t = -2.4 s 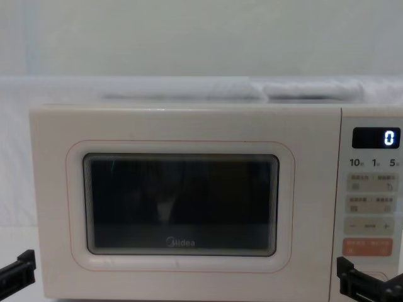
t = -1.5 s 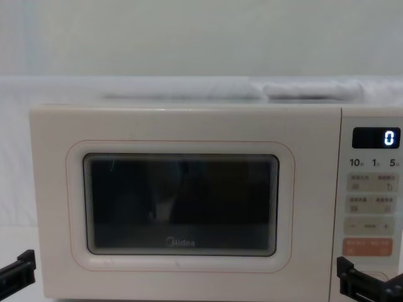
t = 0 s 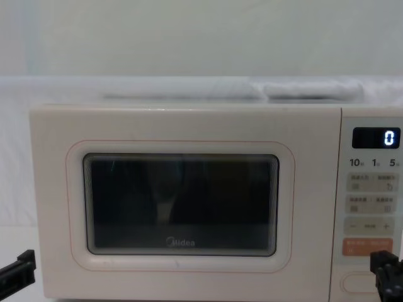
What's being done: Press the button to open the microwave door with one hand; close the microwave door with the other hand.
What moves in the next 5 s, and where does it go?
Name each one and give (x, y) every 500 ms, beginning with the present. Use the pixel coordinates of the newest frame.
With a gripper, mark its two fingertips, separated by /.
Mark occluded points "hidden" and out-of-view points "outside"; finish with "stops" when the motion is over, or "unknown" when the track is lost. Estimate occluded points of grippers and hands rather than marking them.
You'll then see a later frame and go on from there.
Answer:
cream microwave door with window: (186, 204) (186, 204) (186, 204) (186, 204) (186, 204) (186, 204) (186, 204) (181, 206) (156, 214) (131, 223) (71, 224)
right gripper: (374, 260)/(383, 259) (374, 267)/(382, 266) (371, 279)/(380, 278) (366, 283)/(374, 283) (361, 283)/(369, 282) (363, 284)/(370, 284) (367, 286)/(375, 286) (362, 283)/(370, 283) (357, 282)/(364, 281) (351, 280)/(359, 280) (354, 279)/(361, 279)

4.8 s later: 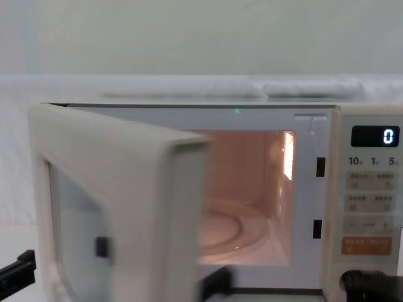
cream microwave door with window: (116, 228) (26, 220) stops
right gripper: (348, 279)/(356, 279) (364, 280)/(372, 279) (385, 281)/(394, 280) outside outside outside outside outside outside outside outside

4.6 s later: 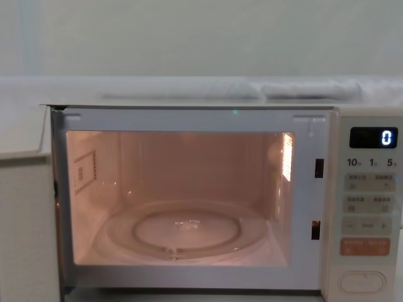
cream microwave door with window: (25, 221) (25, 221) (25, 221) (25, 221) (25, 221) (25, 221) (25, 221) (80, 224) (139, 223) (173, 217) (188, 212)
left gripper: outside outside outside outside outside outside outside outside (111, 160)/(118, 163) (178, 168)/(185, 171) (238, 164)/(246, 166)

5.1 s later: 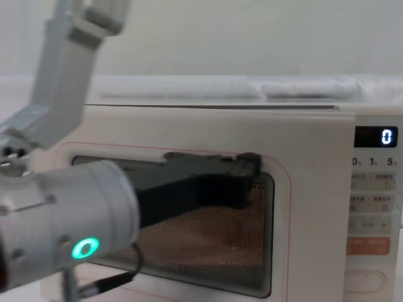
cream microwave door with window: (190, 211) (190, 207) (189, 206) (186, 204) stops
left gripper: (250, 162)/(258, 165) (302, 139)/(310, 141) (324, 144)/(332, 147) (314, 137)/(322, 139) (312, 137)/(320, 140) (317, 135)/(325, 138) (294, 140)/(302, 142) (183, 173)/(191, 176) (95, 194)/(103, 198) outside outside

